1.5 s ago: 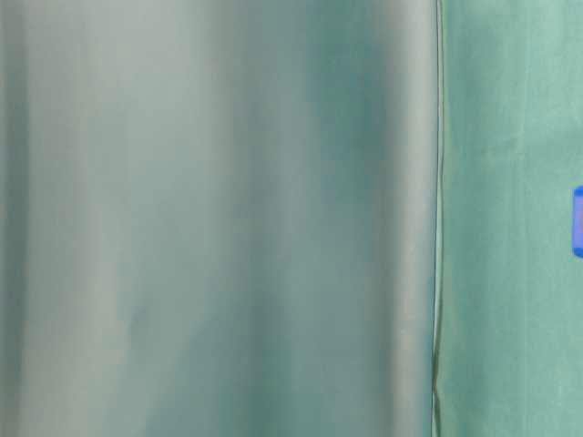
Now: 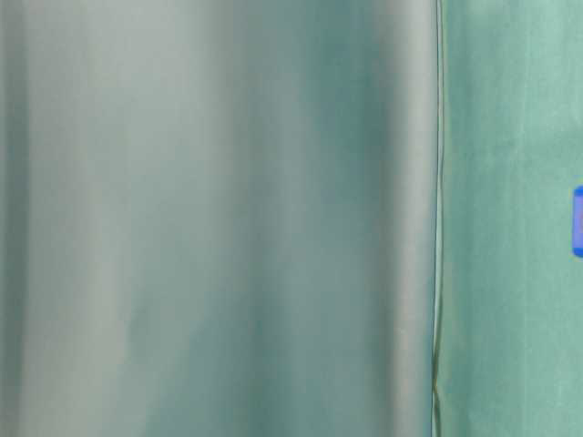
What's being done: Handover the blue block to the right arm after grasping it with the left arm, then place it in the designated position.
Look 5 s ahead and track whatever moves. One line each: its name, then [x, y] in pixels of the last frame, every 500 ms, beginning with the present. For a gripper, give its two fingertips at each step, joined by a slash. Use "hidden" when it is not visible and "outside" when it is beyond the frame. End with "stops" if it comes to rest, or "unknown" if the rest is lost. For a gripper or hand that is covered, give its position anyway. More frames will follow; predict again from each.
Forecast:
robot's left gripper: outside outside [125, 334]/[87, 356] [135, 244]/[101, 240] [197, 224]/[176, 213] [267, 219]/[266, 207] [268, 217]/[268, 204] [268, 217]/[267, 204] [274, 215]/[276, 202] [386, 215]/[417, 198] [487, 208]/[547, 189]

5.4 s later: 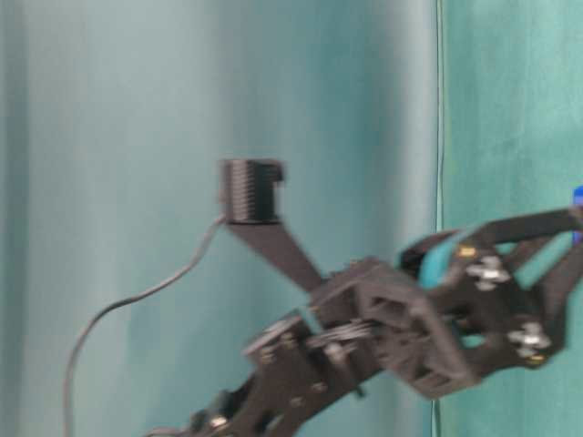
blue block: [578, 221] [578, 221] [576, 223] [571, 233] [458, 228] [330, 223] [257, 224] [241, 225] [239, 225] [238, 225] [194, 232]
robot's left gripper: [551, 212]/outside outside outside outside [482, 212]/[507, 204] [345, 212]/[353, 205] [258, 212]/[256, 205] [257, 212]/[254, 205] [257, 212]/[254, 205] [257, 212]/[254, 205] [215, 215]/[207, 209]

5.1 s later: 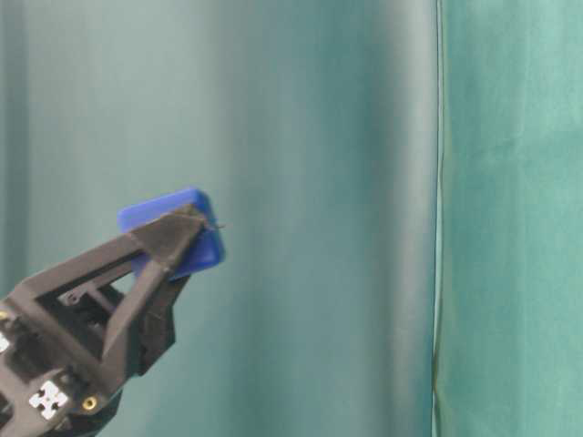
blue block: [171, 236] [82, 250] [40, 257] [38, 257] [37, 258] [37, 258] [38, 258] stops
robot's left gripper: [196, 219]/[185, 213] [97, 233]/[73, 230] [37, 241]/[9, 241] [41, 241]/[13, 241] [41, 241]/[13, 241] [42, 241]/[14, 241] [41, 241]/[12, 241] [42, 242]/[13, 242] [44, 243]/[16, 243] stops

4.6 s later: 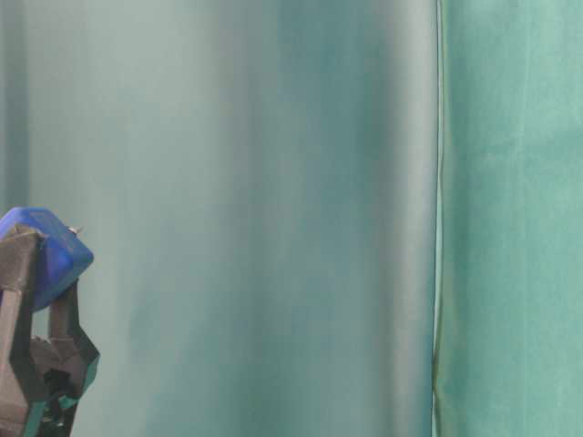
blue block: [40, 259] [42, 260] [44, 260] [43, 260] [41, 260] [40, 260] [43, 259] [45, 259] [44, 234] [44, 207] [44, 181]
robot's left gripper: [44, 243]/[16, 243] [47, 243]/[19, 242] [49, 243]/[22, 243] [50, 243]/[22, 243] [48, 243]/[20, 243] [52, 244]/[24, 244] [52, 244]/[25, 244] [62, 246]/[16, 246] [67, 253]/[3, 255] [68, 301]/[5, 318] [60, 336]/outside
robot's right gripper: outside outside [41, 47]/outside [59, 202]/outside [61, 256]/outside [50, 258]/outside [57, 258]/outside [59, 258]/outside [60, 258]/outside [73, 227]/outside [70, 174]/outside

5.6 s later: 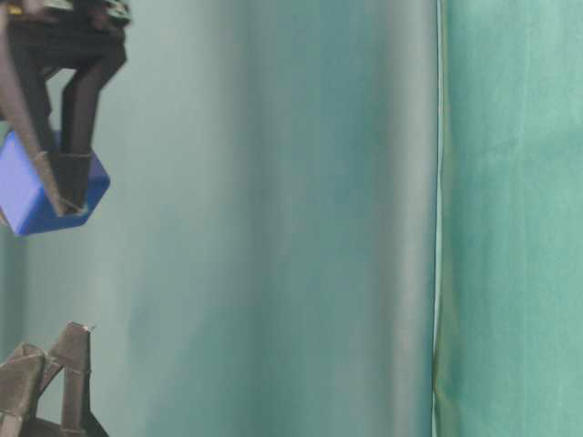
blue block: [51, 182] [65, 172] [67, 168] [65, 167] [66, 167] [78, 163] [91, 159] [169, 117] [180, 108] [258, 131] [337, 153]
robot's left gripper: [68, 335]/[5, 360] [71, 336]/[10, 362] [71, 336]/[10, 362] [71, 336]/[10, 362] [71, 336]/[10, 362] [71, 336]/[9, 361] [71, 336]/[10, 362] [75, 334]/[15, 359] [84, 327]/[27, 349] stops
robot's right gripper: [36, 173]/[3, 193] [23, 168]/[52, 182] [30, 168]/[58, 181] [25, 165]/[54, 178] [27, 165]/[56, 178] [26, 165]/[55, 178] [61, 163]/[84, 172] [154, 133]/[173, 135] [167, 124]/[185, 126] [193, 130]/[206, 132] [330, 187]/[323, 184]

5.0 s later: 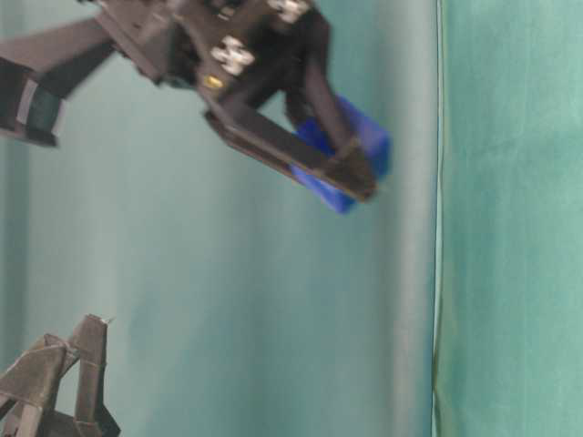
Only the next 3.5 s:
blue block: [339, 154] [462, 197] [548, 244] [567, 262] [571, 254] [577, 241] [581, 226] [581, 224]
robot's right gripper: [333, 189]/[325, 186] [474, 240]/[448, 233] outside/[545, 293] outside/[569, 307] outside/[561, 311] outside/[554, 307] outside/[547, 302] [394, 285]/[379, 259]

